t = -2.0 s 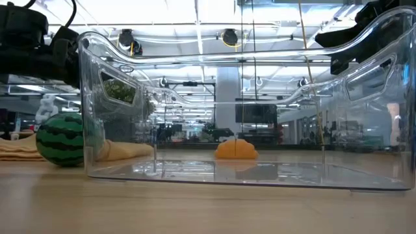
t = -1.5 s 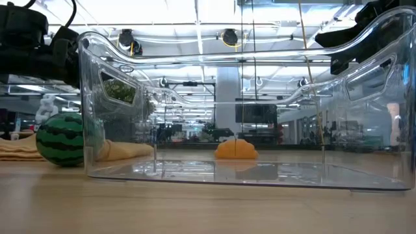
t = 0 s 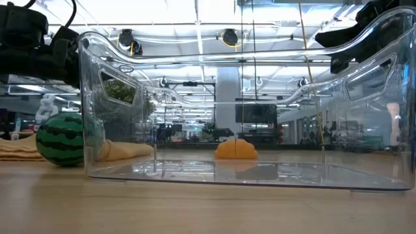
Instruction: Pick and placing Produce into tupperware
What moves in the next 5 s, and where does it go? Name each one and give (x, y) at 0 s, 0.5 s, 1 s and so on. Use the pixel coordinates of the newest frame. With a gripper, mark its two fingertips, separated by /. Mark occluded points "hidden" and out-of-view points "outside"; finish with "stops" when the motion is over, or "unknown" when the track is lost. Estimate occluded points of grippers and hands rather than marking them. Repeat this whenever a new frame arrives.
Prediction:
robot's left gripper: (116, 76)/(116, 76) (116, 76)/(116, 76) (116, 73)/(116, 72) (111, 44)/(111, 43) outside outside (113, 15)/(112, 14) (118, 35)/(110, 26) (115, 53)/(101, 38) (109, 71)/(85, 48) (103, 79)/(77, 52)

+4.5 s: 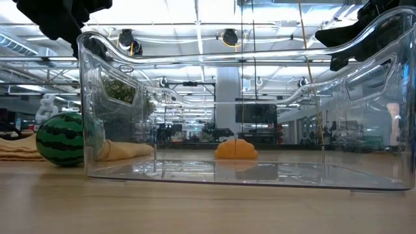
green toy watermelon: (66, 139) (66, 139) (66, 139) (66, 139) (66, 139) (66, 139) (66, 139) (66, 139) (71, 139) (70, 140) (78, 110)
robot's left gripper: (109, 70)/(85, 47) (103, 79)/(77, 52) (98, 100)/(71, 81) (97, 103)/(69, 82) (96, 104)/(69, 84) (92, 115)/(63, 99) (93, 114)/(60, 98) (85, 133)/(47, 126) (86, 153)/(42, 153) (91, 151)/(56, 154) (91, 139)/(53, 138)

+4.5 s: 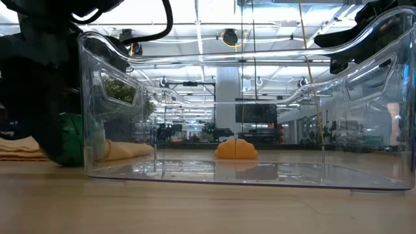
green toy watermelon: (70, 140) (78, 108) (86, 76) (94, 44) (99, 25) (95, 11) (92, 1) (98, 2) (98, 15) (97, 23) (96, 30)
robot's left gripper: (90, 151)/(56, 154) (92, 136)/(54, 133) (103, 93)/(72, 80) (116, 64)/(90, 49) (121, 38)/(101, 22) (117, 10)/outside outside (118, 3)/outside (115, 24)/(99, 10) (119, 46)/(105, 35) (112, 33)/(93, 19)

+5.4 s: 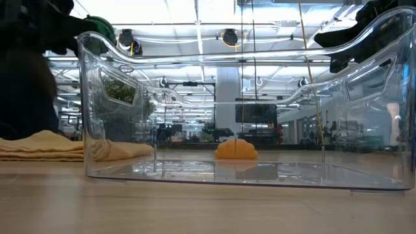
green toy watermelon: (96, 36) (93, 38) (96, 48) (98, 46) (108, 34) (127, 22) (146, 10) (163, 5) (178, 2) (191, 8) (195, 20)
robot's left gripper: (114, 42)/(96, 28) (112, 45)/(91, 28) (115, 57)/(99, 43) (116, 57)/(102, 43) (125, 36)/(111, 19) (149, 19)/outside (165, 17)/outside outside outside (208, 20)/outside (211, 39)/(199, 17)

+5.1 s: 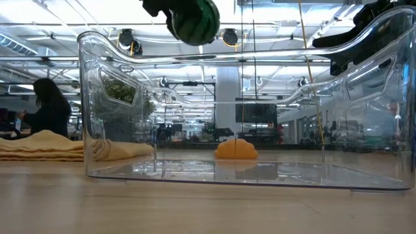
green toy watermelon: (196, 21) (194, 33) (194, 42) (194, 51) (199, 48) (210, 31) (204, 67) (199, 82) (193, 95) (193, 104) (196, 109)
robot's left gripper: (211, 40)/(199, 18) (208, 53)/(196, 29) (216, 71)/(202, 52) (216, 83)/(200, 64) (224, 70)/(208, 49) (218, 59)/(212, 36) (211, 88)/(204, 76) (207, 93)/(196, 82) (202, 113)/(186, 106) (203, 123)/(185, 118) (204, 126)/(186, 120)

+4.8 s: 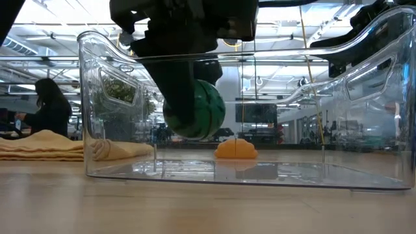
green toy watermelon: (194, 109) (199, 108) (197, 115) (190, 127) (187, 133) stops
clear plastic bin: (247, 110) (247, 110) (247, 110) (244, 110) (237, 110) stops
robot's left gripper: (204, 125)/(187, 121) (208, 126)/(191, 117) (213, 126)/(198, 121) (202, 139)/(184, 138) (196, 150)/(173, 151) (198, 151)/(175, 152) (199, 151)/(173, 151) (202, 150)/(174, 149) (202, 137)/(174, 133) (197, 95)/(168, 78) (199, 43)/(191, 34)

